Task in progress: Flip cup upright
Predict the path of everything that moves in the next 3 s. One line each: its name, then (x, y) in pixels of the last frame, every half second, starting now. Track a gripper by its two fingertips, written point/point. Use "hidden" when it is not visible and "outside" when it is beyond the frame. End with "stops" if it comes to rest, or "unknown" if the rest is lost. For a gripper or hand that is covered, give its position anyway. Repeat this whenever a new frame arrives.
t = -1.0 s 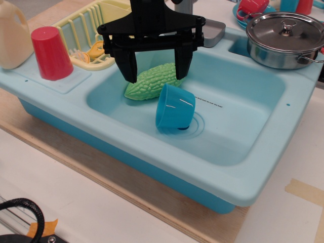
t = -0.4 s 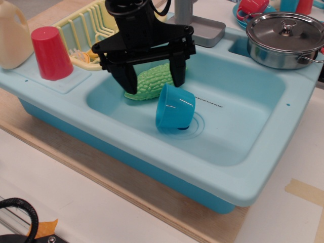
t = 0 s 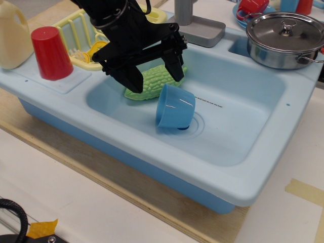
blue plastic cup: (175, 107) (175, 107) (174, 107) (166, 109) (161, 112) (158, 114) (156, 116)
green toy bitter gourd: (154, 82) (154, 82) (154, 82) (149, 83) (147, 83) stops
black robot gripper: (139, 93)/(180, 81) (151, 104)/(187, 90) (162, 105)/(191, 98) (169, 106)/(190, 107) (168, 112)/(186, 116) (166, 119)/(183, 125) (165, 123)/(181, 131)

